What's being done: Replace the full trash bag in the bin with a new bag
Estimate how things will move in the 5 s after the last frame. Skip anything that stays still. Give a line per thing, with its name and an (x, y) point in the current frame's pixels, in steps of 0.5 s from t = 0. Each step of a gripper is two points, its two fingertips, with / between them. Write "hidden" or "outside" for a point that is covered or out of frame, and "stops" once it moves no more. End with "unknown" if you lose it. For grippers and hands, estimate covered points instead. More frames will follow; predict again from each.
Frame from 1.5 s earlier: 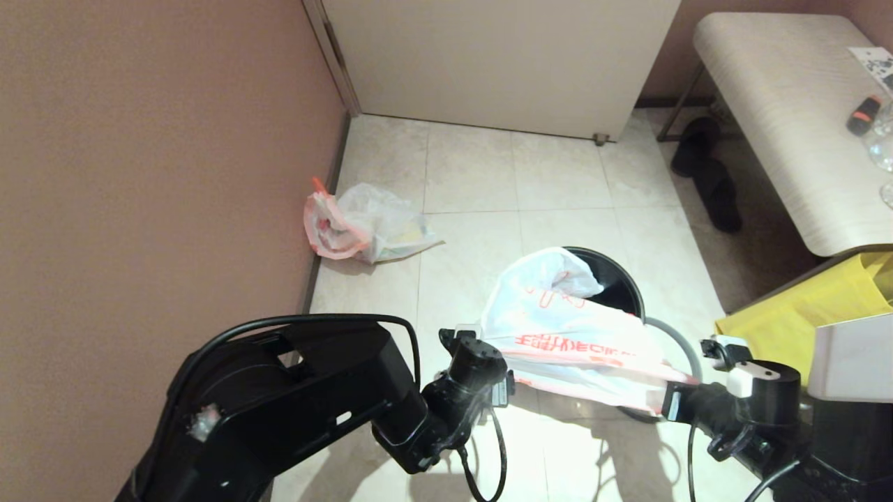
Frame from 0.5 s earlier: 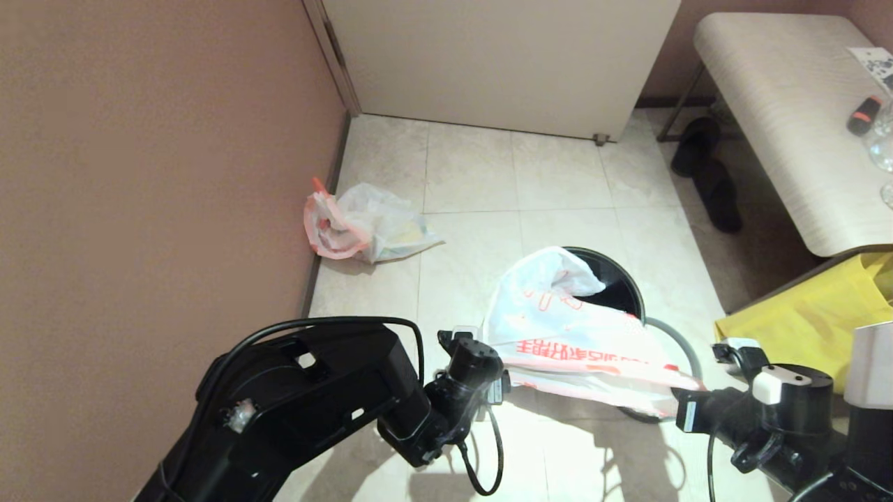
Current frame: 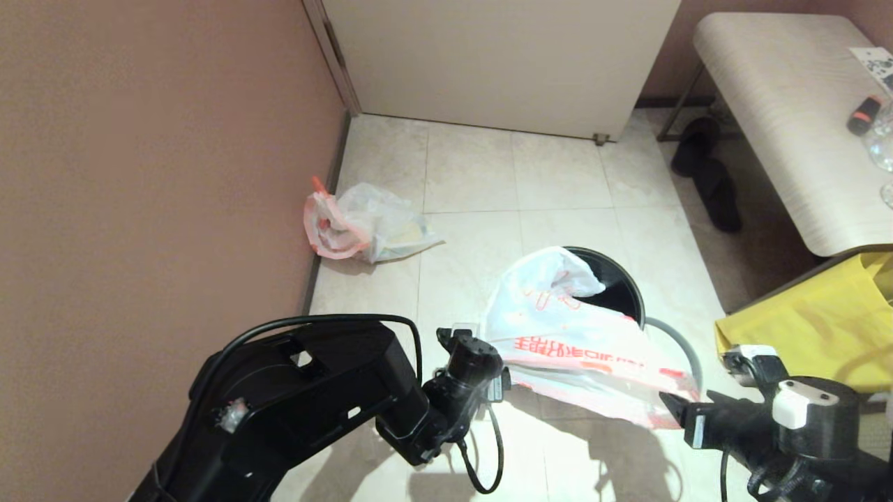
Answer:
white plastic bag with red print: (576, 346) (577, 344) (578, 343) (575, 343) (573, 346) (572, 346) (573, 346) (575, 346) (572, 342) (564, 341) (547, 346)
black round trash bin: (575, 321) (575, 321) (575, 321) (575, 321) (575, 321) (575, 321) (574, 321) (572, 321) (571, 321) (567, 321) (556, 324)
robot's left gripper: (453, 367)/(504, 369) (455, 357)/(508, 358) (482, 349)/(519, 351) (489, 315)/(490, 315) (489, 304)/(490, 304) (489, 303)/(490, 303) (489, 304)/(491, 304) (490, 306)/(492, 306) (490, 307)/(492, 307) (491, 310)/(492, 310) (496, 315)/(497, 315)
robot's right gripper: (664, 397)/(713, 398) (655, 403)/(712, 404) (651, 421)/(679, 419) (632, 406)/(633, 406) (586, 366)/(617, 376) (589, 411)/(648, 431) (560, 383)/(617, 412) (569, 355)/(625, 387) (566, 349)/(620, 382) (571, 352)/(608, 374) (601, 361)/(612, 366)

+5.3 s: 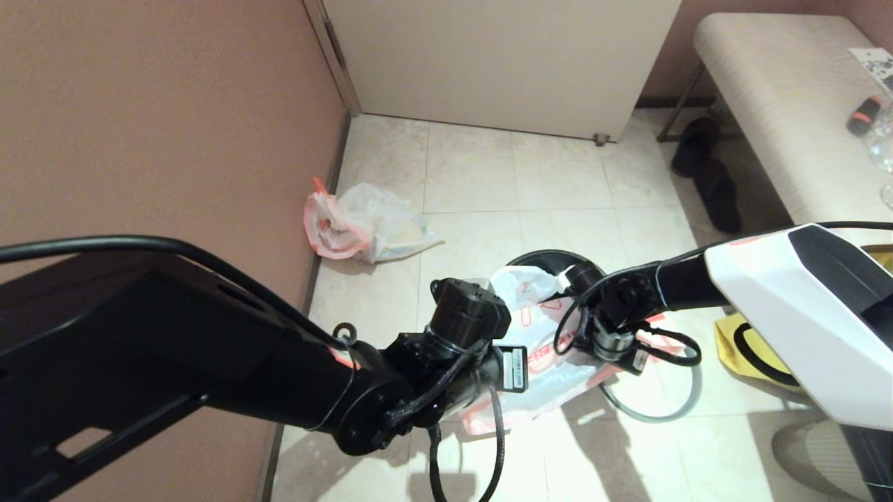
white plastic bag with red print: (539, 349) (538, 348) (537, 347) (536, 349) (533, 347) (527, 339) (525, 333) (526, 329) (526, 325) (525, 370) (523, 413)
black round trash bin: (550, 325) (545, 324) (540, 322) (540, 327) (535, 328) (530, 325) (529, 321) (530, 318) (530, 315) (526, 358) (522, 397)
robot's left gripper: (504, 353)/(505, 353) (488, 408)/(489, 408) (487, 393)/(488, 394) (490, 400)/(491, 400) (475, 389)/(476, 389) (457, 351)/(458, 351) (447, 330)/(448, 330) (440, 320)/(440, 320) (429, 309)/(430, 309) (434, 326)/(434, 325) (443, 339)/(444, 339)
robot's right gripper: (604, 355)/(613, 358) (597, 352)/(605, 356) (592, 345)/(600, 349) (592, 342)/(599, 346) (585, 342)/(593, 346) (580, 353)/(588, 356) (580, 358)/(589, 359) (578, 358)/(587, 359) (589, 367)/(598, 368) (579, 401)/(587, 401) (588, 411)/(595, 410)

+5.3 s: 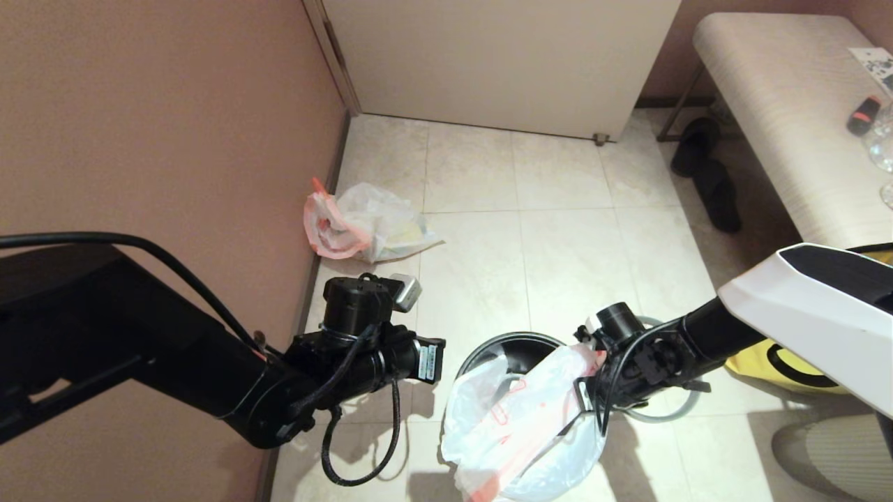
white plastic bag with red print: (523, 425) (521, 398) (523, 395) (520, 399) (520, 399) (520, 398) (521, 396) (522, 397) (517, 389) (513, 382) (515, 382)
black round trash bin: (522, 407) (520, 381) (520, 376) (518, 379) (519, 379) (519, 379) (520, 377) (521, 375) (517, 368) stops
robot's left gripper: (439, 342)/(440, 342) (439, 382)/(440, 382) (451, 381)/(452, 381) (466, 370)/(467, 370) (440, 373)/(441, 373) (419, 395)/(420, 395) (444, 390)/(445, 390) (453, 388)/(454, 388) (446, 411)/(447, 411) (450, 402)/(451, 402) (448, 385)/(449, 385)
robot's right gripper: (585, 404)/(592, 403) (582, 377)/(589, 378) (581, 379)/(588, 380) (576, 384)/(582, 384) (576, 384)/(583, 384) (577, 382)/(584, 382) (577, 380)/(584, 381) (577, 381)/(584, 381) (574, 371)/(580, 371) stops

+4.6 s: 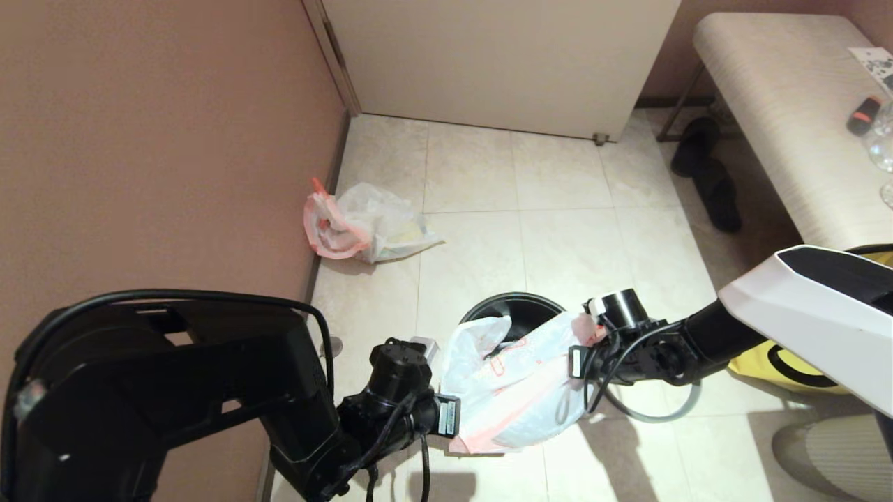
white plastic bag with red print: (513, 382) (515, 382) (513, 395) (512, 398) (513, 398) (514, 397) (516, 397) (517, 399) (517, 403) (518, 407) (515, 416)
black round trash bin: (515, 365) (514, 368) (511, 378) (511, 380) (512, 380) (512, 379) (515, 379) (514, 381) (510, 383) (511, 386) (501, 391)
robot's left gripper: (449, 397)/(450, 397) (448, 382)/(449, 382) (460, 367)/(461, 367) (443, 373)/(444, 373) (412, 369)/(413, 369) (433, 366)/(433, 366) (446, 363)/(447, 364) (457, 368)/(458, 368) (457, 377)/(458, 377) (465, 385)/(465, 385) (473, 392)/(474, 392)
robot's right gripper: (573, 368)/(579, 368) (571, 371)/(577, 372) (568, 381)/(575, 382) (569, 380)/(575, 380) (571, 379)/(577, 379) (570, 379)/(576, 380) (570, 380)/(577, 380) (568, 380)/(574, 380) (570, 381)/(576, 381) (566, 385)/(573, 385) (559, 389)/(566, 389)

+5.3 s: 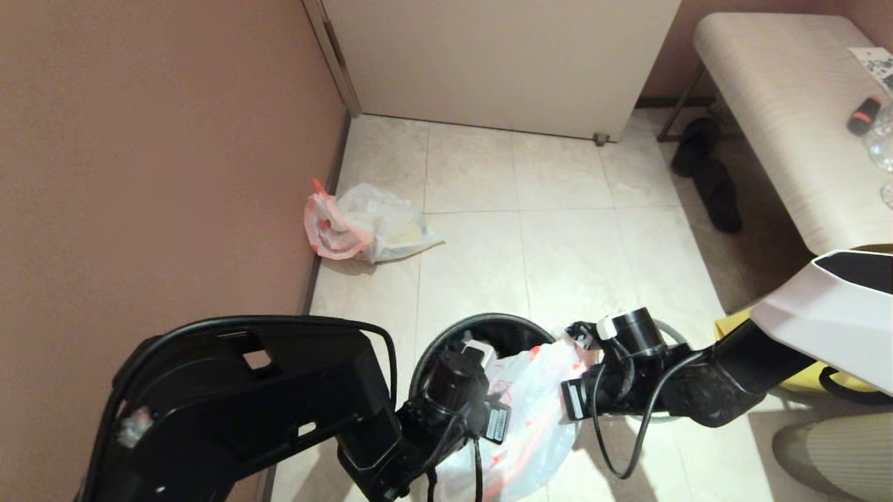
white plastic bag with red print: (511, 423) (512, 416) (509, 396) (520, 351) (532, 319) (537, 310) (535, 309) (527, 308) (522, 314) (511, 354) (509, 379)
black round trash bin: (490, 395) (494, 390) (497, 371) (507, 334) (526, 300) (533, 290) (532, 289) (527, 294) (522, 305) (509, 340) (504, 360)
robot's left gripper: (493, 394)/(494, 395) (496, 392)/(496, 392) (487, 348)/(488, 348) (484, 370)/(484, 371) (486, 385)/(487, 385) (479, 358)/(480, 358) (467, 340)/(468, 340) (429, 310)/(430, 310) (430, 304)/(431, 304) (425, 296)/(426, 296) (424, 291)/(425, 291)
robot's right gripper: (554, 400)/(561, 399) (557, 400)/(563, 399) (557, 386)/(563, 385) (559, 345)/(565, 346) (573, 323)/(579, 326) (580, 312)/(585, 315) (577, 317)/(582, 320) (569, 327)/(575, 330) (564, 341)/(570, 343) (560, 362)/(567, 362) (561, 368)/(568, 368)

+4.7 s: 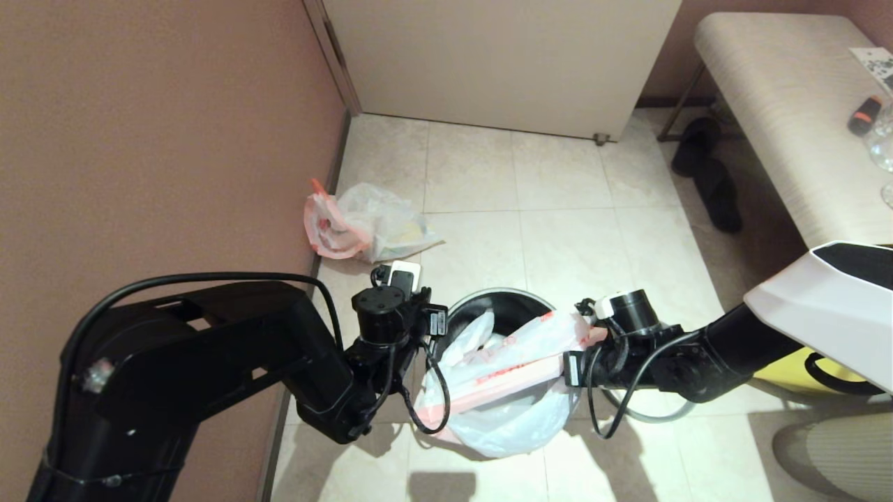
white plastic bag with red print: (504, 385) (513, 373) (517, 364) (520, 355) (523, 347) (520, 347) (508, 344) (508, 335) (507, 335) (506, 340) (505, 344)
black round trash bin: (501, 365) (507, 356) (507, 348) (507, 340) (507, 335) (495, 336) (495, 337) (496, 328) (498, 327) (499, 331) (501, 335)
robot's left gripper: (423, 289)/(424, 289) (438, 304)/(439, 305) (452, 350)/(453, 350) (477, 370)/(478, 370) (486, 379)/(488, 379) (484, 354)/(485, 354) (453, 310)/(454, 310) (437, 295)/(438, 295) (437, 288)/(438, 288) (436, 281)/(437, 281) (444, 284)/(445, 284)
robot's right gripper: (561, 370)/(568, 371) (566, 351)/(573, 352) (569, 338)/(576, 340) (569, 335)/(576, 338) (565, 336)/(571, 339) (557, 338)/(563, 341) (556, 343)/(563, 345) (557, 343)/(564, 345) (558, 345)/(565, 347) (556, 359)/(563, 361) (555, 365)/(562, 367)

